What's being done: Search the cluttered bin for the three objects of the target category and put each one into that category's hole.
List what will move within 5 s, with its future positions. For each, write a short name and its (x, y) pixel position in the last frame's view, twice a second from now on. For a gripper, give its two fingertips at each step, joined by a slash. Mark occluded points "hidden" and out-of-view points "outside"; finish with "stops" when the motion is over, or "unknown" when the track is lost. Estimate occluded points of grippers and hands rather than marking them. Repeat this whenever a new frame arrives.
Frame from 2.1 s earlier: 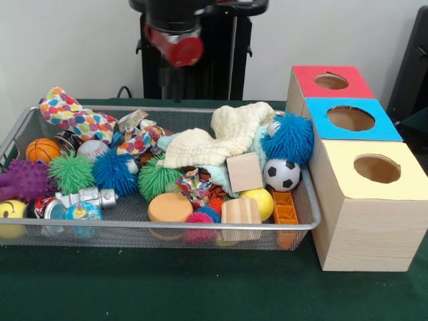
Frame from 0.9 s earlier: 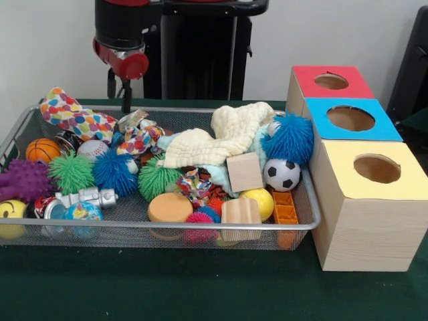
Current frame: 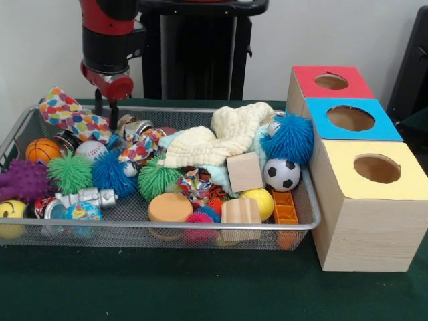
large polka-dot cloth: (74, 118) (72, 118) (68, 120) (62, 134) (64, 141) (72, 139) (71, 138) (68, 135) stops
crumpled polka-dot cloth: (142, 145) (142, 145) (142, 144) (142, 144) (143, 144) (145, 143) (149, 140) (148, 137) (144, 141) stops
gripper: (110, 126)/(98, 116) (108, 129)/(96, 119) (100, 129)/(88, 120) (84, 134)/(72, 126) (89, 152)/(75, 145) (127, 163)/(112, 155) (131, 156)/(115, 148) (122, 142)/(107, 133) (110, 135)/(96, 127) (104, 136)/(90, 128) (105, 134)/(91, 126)

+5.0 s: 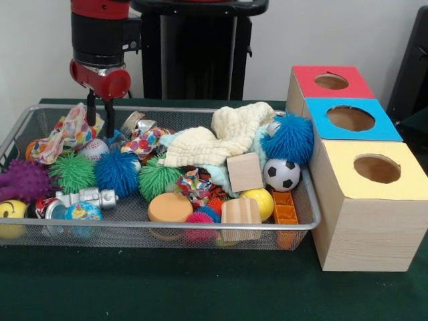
large polka-dot cloth: (68, 134) (69, 130) (66, 130) (66, 130) (66, 129) (66, 130) (70, 134) (73, 135) (85, 133) (92, 122) (102, 102)
gripper: (105, 135)/(91, 126) (110, 128)/(96, 119) (97, 115)/(83, 105) (75, 105)/(61, 95) (64, 113)/(52, 104) (67, 128)/(54, 119) (77, 137)/(64, 128) (85, 140)/(71, 131) (92, 139)/(92, 139) (102, 125)/(102, 125) (101, 97)/(101, 97)

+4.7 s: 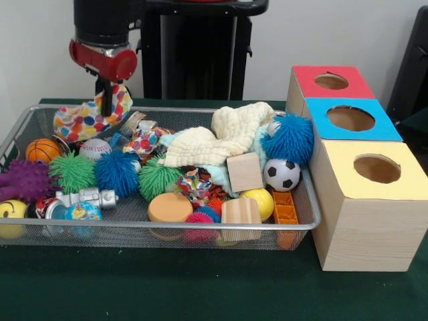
large polka-dot cloth: (94, 116) (107, 93) (124, 76) (144, 78) (123, 90) (96, 100) (76, 113) (73, 130) (75, 137) stops
gripper: (101, 114)/(101, 114) (106, 83)/(106, 83) (133, 69)/(133, 69) (152, 71)/(152, 71) (132, 86)/(132, 86) (105, 95)/(105, 95) (76, 109)/(76, 109) (82, 119)/(66, 110) (83, 116)/(67, 106) (87, 99)/(72, 89) (109, 95)/(93, 86)

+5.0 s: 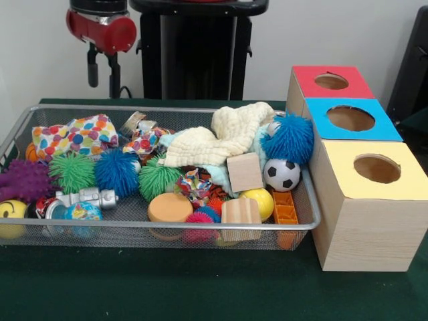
cream cloth: (219, 137) (219, 137) (219, 137) (219, 137) (219, 138) (218, 139) (217, 139) (217, 137) (216, 129) (207, 118) (173, 110)
gripper: (109, 95)/(93, 86) (152, 103)/(135, 95) (186, 115)/(169, 108) (208, 126)/(191, 119) (217, 141)/(201, 134) (226, 160)/(211, 153) (216, 167)/(202, 160) (214, 167)/(214, 167) (209, 153)/(209, 153) (182, 112)/(182, 112) (147, 89)/(147, 89)

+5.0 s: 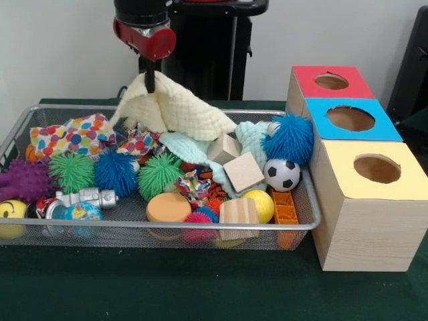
cream cloth: (170, 109) (131, 97) (76, 76) (43, 63) (43, 108) (53, 149) (59, 156) stops
gripper: (139, 86)/(139, 86) (102, 63)/(102, 63) (38, 31)/(38, 31) (0, 15)/(0, 15) (8, 27)/(2, 21) (13, 40)/outside (34, 39)/(21, 30) (107, 54)/(89, 46) (164, 90)/(144, 83) (191, 116)/(172, 109) (204, 133)/(187, 125)

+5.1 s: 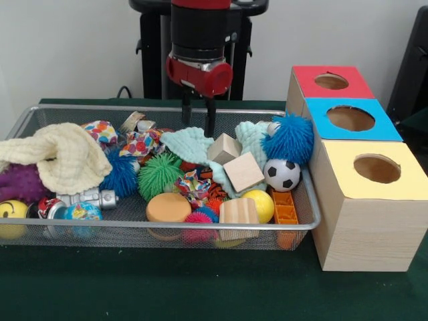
mint green cloth: (220, 154) (220, 155) (222, 157) (223, 158) (223, 157) (215, 145) (195, 120) (135, 101) (82, 93) (70, 91) (67, 101)
multicolored spiky caterpillar toy: (194, 167) (194, 167) (193, 167) (192, 168) (191, 167) (174, 137) (142, 101) (89, 74) (37, 45) (21, 39) (22, 57)
striped tiger plush toy: (210, 183) (210, 183) (210, 184) (210, 184) (209, 183) (194, 163) (166, 120) (110, 94) (62, 71) (45, 65) (47, 82)
light wooden cube: (243, 172) (243, 172) (243, 171) (243, 171) (242, 171) (227, 164) (221, 181) (217, 182) stops
tan wooden cube: (225, 150) (225, 150) (225, 150) (225, 151) (225, 151) (226, 146) (225, 139) (221, 140) stops
yellow plush toy: hidden hidden hidden hidden hidden hidden (243, 159) (215, 152) (194, 163) stops
crumpled polka-dot cloth: (140, 144) (141, 144) (142, 143) (142, 143) (142, 142) (144, 141) (133, 139) (132, 142) (138, 140) stops
blue spiky ball: (288, 139) (288, 139) (288, 139) (288, 139) (288, 139) (287, 140) (284, 140) (278, 142) stops
gripper: (205, 137)/(188, 129) (205, 152)/(190, 143) (201, 165)/(187, 155) (199, 168)/(188, 160) (194, 159)/(194, 159) (178, 111)/(178, 111) (138, 72)/(138, 72) (79, 41)/(79, 41) (33, 12)/(33, 12) (19, 6)/(19, 6) (24, 28)/(24, 28)

